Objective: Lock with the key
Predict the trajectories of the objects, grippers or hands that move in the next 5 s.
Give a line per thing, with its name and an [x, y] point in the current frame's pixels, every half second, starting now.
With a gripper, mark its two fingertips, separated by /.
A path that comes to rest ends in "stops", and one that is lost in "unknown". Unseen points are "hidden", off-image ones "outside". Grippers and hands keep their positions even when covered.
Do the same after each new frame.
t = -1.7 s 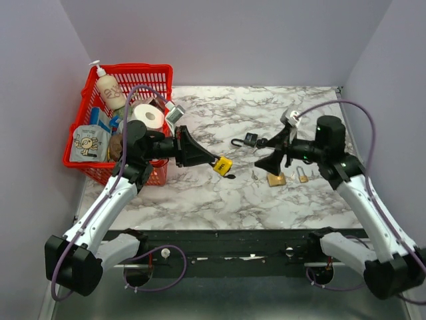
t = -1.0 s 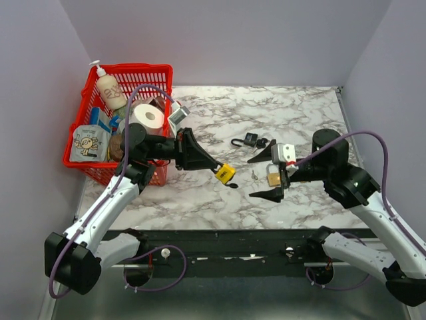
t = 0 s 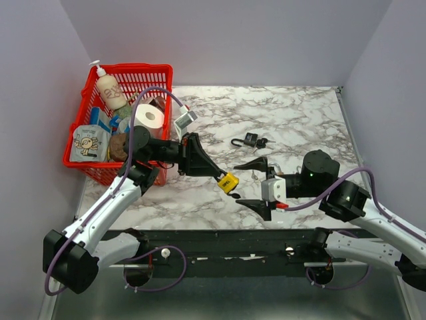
yellow padlock: [228, 183] [230, 188] [231, 193] [232, 196] [233, 198] [232, 191] [230, 173] [231, 163] [230, 162] [235, 161] [242, 175]
robot's left gripper: [222, 172]/[222, 172] [223, 175]/[223, 175] [227, 183]/[227, 183] [229, 186]/[229, 186] [229, 187]/[229, 187] [227, 183]/[227, 183] [225, 161]/[225, 161] [226, 156]/[226, 156] [226, 157]/[226, 157] [212, 147]/[225, 146] [180, 127]/[199, 128]
robot's right gripper: [236, 200]/[234, 168] [236, 196]/[235, 170] [237, 201]/[234, 179] [238, 204]/[234, 186] [238, 205]/[235, 188] [238, 207]/[234, 179] [238, 183]/[248, 157] [226, 178]/[236, 155] [227, 171]/[233, 158] [232, 167]/[238, 156] [240, 180]/[250, 176]

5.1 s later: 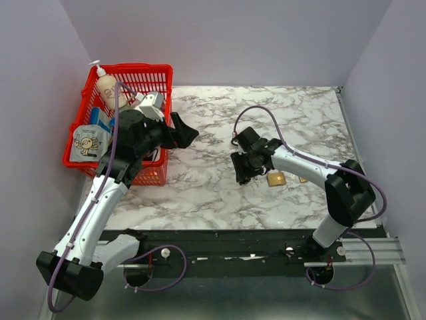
black padlock: [246, 141] hidden hidden hidden [246, 141] [246, 141] [246, 141] [246, 141] [245, 141] [243, 135] [242, 150]
bunch of black-headed keys: hidden hidden hidden hidden [262, 143] [262, 143] [262, 143] [262, 143] [262, 144] [261, 139] [263, 155]
robot's left gripper: [179, 130]/[198, 131] [178, 133]/[196, 134] [177, 134]/[196, 135] [179, 133]/[197, 135] [186, 135]/[202, 139] [191, 135]/[206, 141] [193, 136]/[206, 143] [193, 136]/[205, 142] [192, 135]/[204, 141] [191, 131]/[204, 138] [199, 136]/[206, 144]
robot's right gripper: [238, 180]/[248, 176] [238, 184]/[248, 182] [237, 181]/[248, 180] [235, 177]/[252, 176] [236, 149]/[253, 138] [246, 145]/[254, 128] [247, 145]/[253, 130] [247, 151]/[252, 137] [248, 148]/[252, 139] [248, 144]/[252, 135] [252, 147]/[252, 132]

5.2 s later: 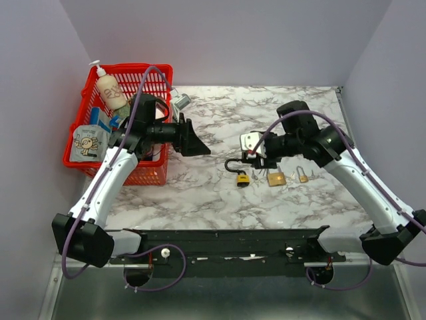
black padlock: [242, 163] [241, 165] [240, 168] [240, 168] [240, 170] [236, 170] [232, 162] [232, 162] [234, 159] [234, 161] [230, 161]
bunch of black-headed keys: [264, 168] hidden hidden hidden hidden hidden [252, 162] [252, 164] [254, 162] hidden hidden
robot's left gripper: [204, 144]/[211, 151] [224, 167]/[227, 173] [230, 173]/[231, 175] [230, 174]/[231, 176] [231, 177]/[231, 177] [226, 178]/[226, 178] [221, 167]/[221, 168] [221, 169]/[221, 169] [223, 165]/[223, 166] [223, 165]/[223, 165] [215, 155]/[217, 167]
robot's right gripper: [252, 163]/[250, 146] [248, 165]/[244, 148] [246, 167]/[242, 150] [246, 166]/[242, 149] [246, 167]/[241, 150] [246, 171]/[243, 141] [248, 176]/[246, 147] [246, 179]/[242, 153] [240, 176]/[237, 158] [238, 171]/[237, 161] [236, 170]/[236, 161]

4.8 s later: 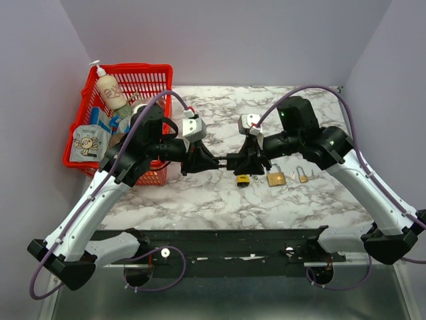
black padlock: [230, 162] [230, 161] [233, 164] [233, 165] [234, 166] [234, 167] [236, 171] stops
bunch of black-headed keys: hidden [254, 170] [255, 175] [256, 176] [256, 176] [257, 176] [257, 179] [258, 182] [259, 183] [260, 187] [257, 190]
robot's left gripper: [219, 162]/[219, 165] [210, 156]/[213, 168] [217, 158]/[218, 166] [215, 166]/[215, 176] [221, 171]/[221, 175] [221, 173]/[221, 174] [225, 178]/[225, 179] [224, 182]/[224, 183] [227, 183]/[227, 184] [233, 187]/[233, 188] [236, 185]/[237, 186]
robot's right gripper: [235, 171]/[234, 162] [238, 171]/[238, 162] [240, 174]/[238, 164] [240, 175]/[239, 166] [241, 176]/[240, 166] [240, 176]/[240, 167] [242, 181]/[241, 171] [241, 187]/[240, 178] [240, 187]/[238, 178] [240, 192]/[240, 184] [237, 196]/[236, 189]

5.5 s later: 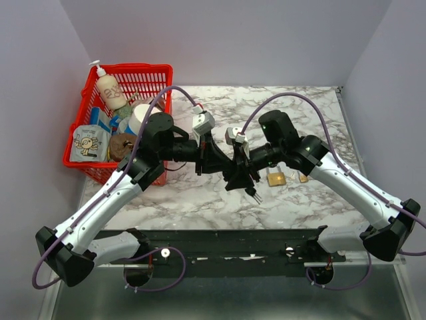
black padlock: [236, 171] [231, 167] [226, 165] [226, 158] [228, 149] [229, 140] [230, 136] [228, 137] [227, 137] [218, 135] [217, 135]
bunch of black-headed keys: [253, 194] [243, 188] [239, 180] [238, 176] [238, 172] [237, 164] [234, 159] [234, 163] [234, 163] [224, 155] [226, 155]
robot's left gripper: [234, 164]/[234, 165] [225, 155]/[225, 155] [224, 155]/[224, 156] [226, 153]/[226, 154] [215, 129]/[225, 135] [217, 130]/[231, 126] [224, 136]/[236, 131] [226, 138]/[236, 133] [226, 139]/[235, 134] [216, 138]/[224, 132] [217, 139]/[225, 132]
robot's right gripper: [226, 188]/[225, 180] [232, 188]/[229, 170] [233, 183]/[230, 161] [229, 176]/[227, 163] [227, 165]/[228, 160] [229, 147]/[233, 143] [227, 145]/[231, 142] [225, 146]/[230, 143] [226, 147]/[231, 143] [226, 152]/[236, 144] [225, 154]/[230, 149]

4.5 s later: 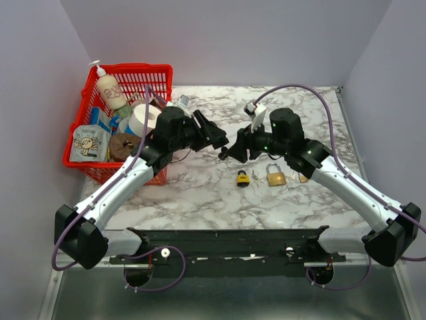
black padlock: [217, 135] [217, 135] [211, 129] [205, 127] [205, 141] [206, 155] [206, 168] [206, 178] [206, 178] [204, 179] [202, 179]
bunch of black-headed keys: [223, 154] [226, 155] [226, 159] [226, 165] [226, 173] [225, 180] stops
robot's left gripper: [216, 138]/[224, 132] [217, 139]/[225, 132] [215, 136]/[223, 130] [202, 126]/[211, 120] [204, 150]/[215, 148] [201, 159]/[212, 157] [204, 171]/[216, 169] [203, 181]/[215, 180] [203, 181]/[215, 179] [199, 183]/[211, 181] [195, 182]/[211, 180]
robot's right gripper: [226, 152]/[236, 144] [225, 154]/[229, 149] [225, 151]/[225, 151] [226, 164]/[226, 164] [227, 184]/[227, 184] [227, 183]/[227, 183] [228, 176]/[228, 176] [224, 175]/[234, 175] [218, 167]/[236, 165] [218, 164]/[236, 162] [219, 162]/[237, 160]

